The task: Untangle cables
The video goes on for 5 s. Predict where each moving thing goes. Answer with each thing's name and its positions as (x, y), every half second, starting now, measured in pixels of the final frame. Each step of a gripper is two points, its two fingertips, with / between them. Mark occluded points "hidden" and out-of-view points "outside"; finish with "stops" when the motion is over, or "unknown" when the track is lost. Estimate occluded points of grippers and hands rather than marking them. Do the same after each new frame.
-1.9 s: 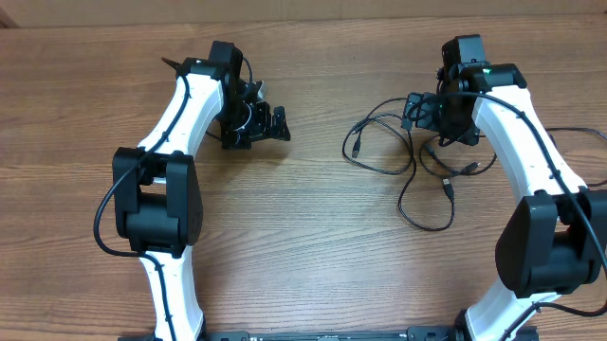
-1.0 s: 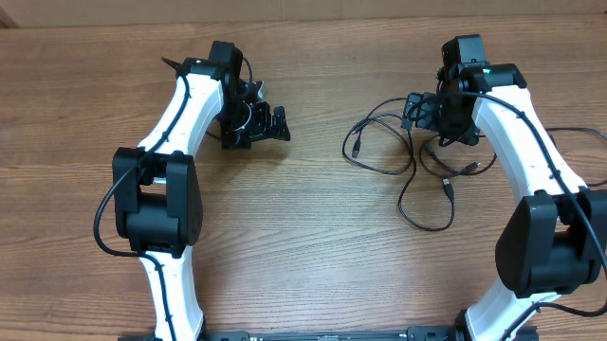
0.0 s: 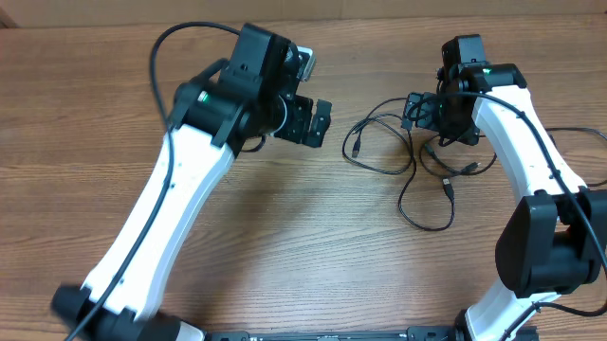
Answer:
robot's left gripper: (275, 110)/(324, 122) (247, 110)/(302, 123) (227, 154)/(277, 162) (231, 146)/(278, 154) (213, 183)/(258, 189) (189, 208)/(233, 206) (178, 199)/(227, 202) stops

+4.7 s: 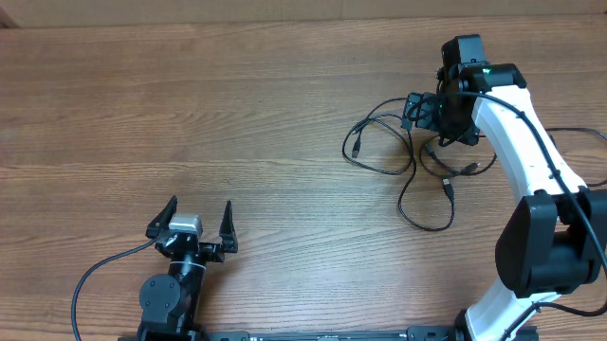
robot's right gripper: (406, 124)/(449, 134) (404, 124)/(447, 134) (385, 108)/(435, 112) (420, 118)/(478, 120) (420, 169)/(474, 167) (430, 214)/(480, 212) (457, 186)/(510, 183) (451, 184)/(500, 185) (442, 189)/(491, 189) (428, 196)/(479, 185) (428, 196)/(480, 185)

